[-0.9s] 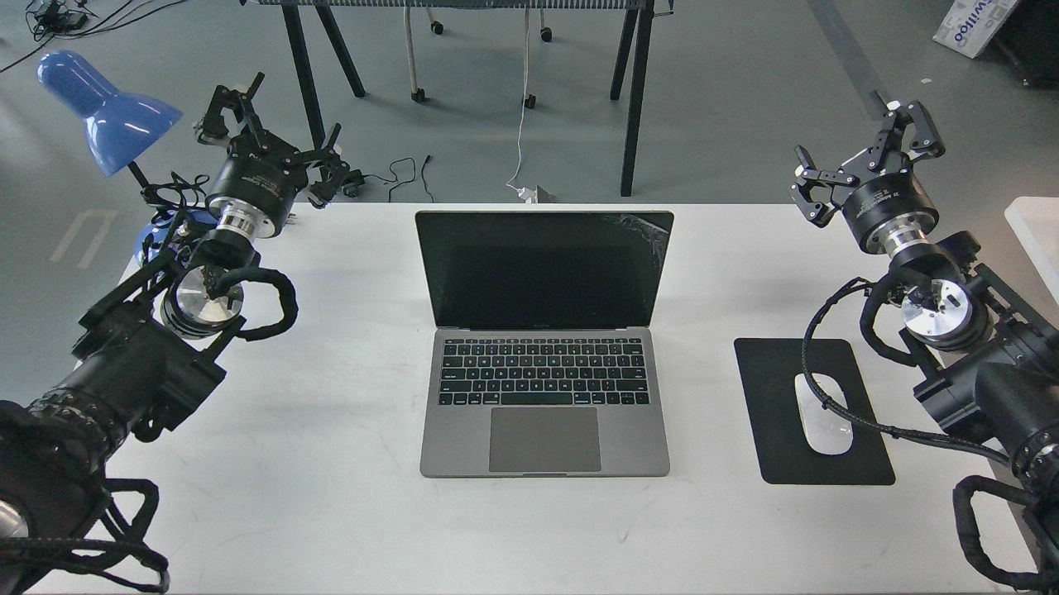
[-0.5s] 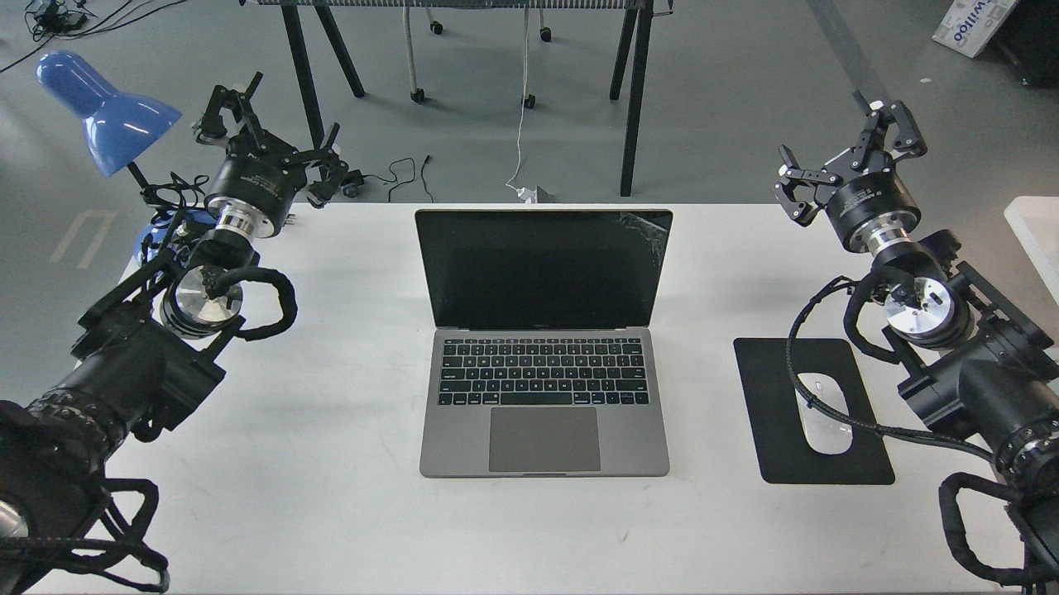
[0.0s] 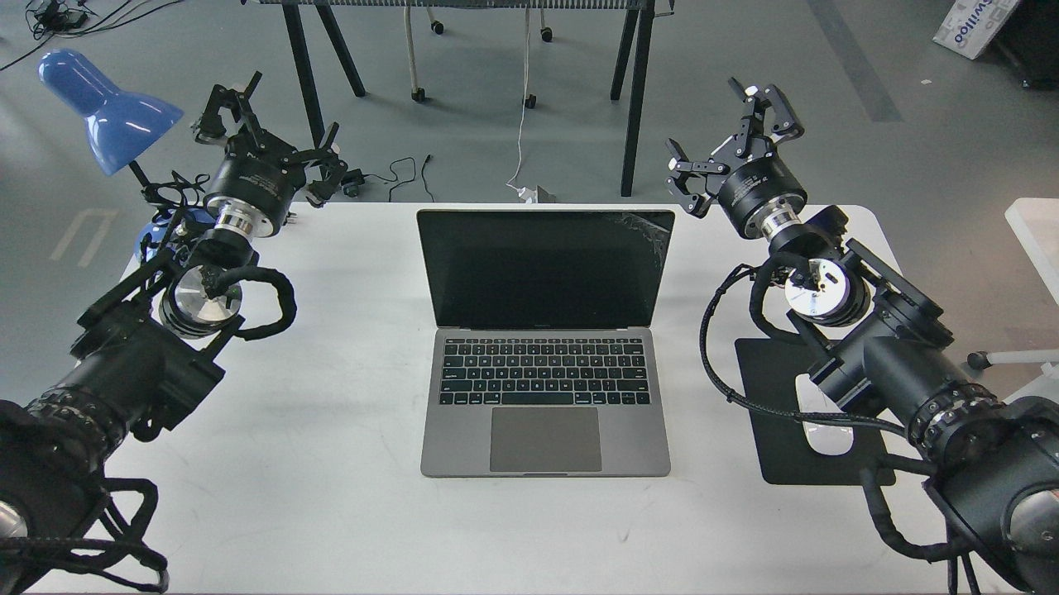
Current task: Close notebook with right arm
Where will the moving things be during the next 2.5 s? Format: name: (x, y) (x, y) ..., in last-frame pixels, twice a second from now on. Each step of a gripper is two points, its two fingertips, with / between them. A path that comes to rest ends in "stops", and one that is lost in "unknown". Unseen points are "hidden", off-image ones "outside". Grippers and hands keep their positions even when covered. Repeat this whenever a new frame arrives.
gray laptop: (544, 342) (544, 364) (544, 391) (544, 401) stops
robot's right gripper: (726, 84)/(669, 140) (683, 129)/(637, 189) (632, 222)/(606, 286) (609, 320)/(604, 381) (624, 282)/(613, 342) (802, 53)/(732, 112)

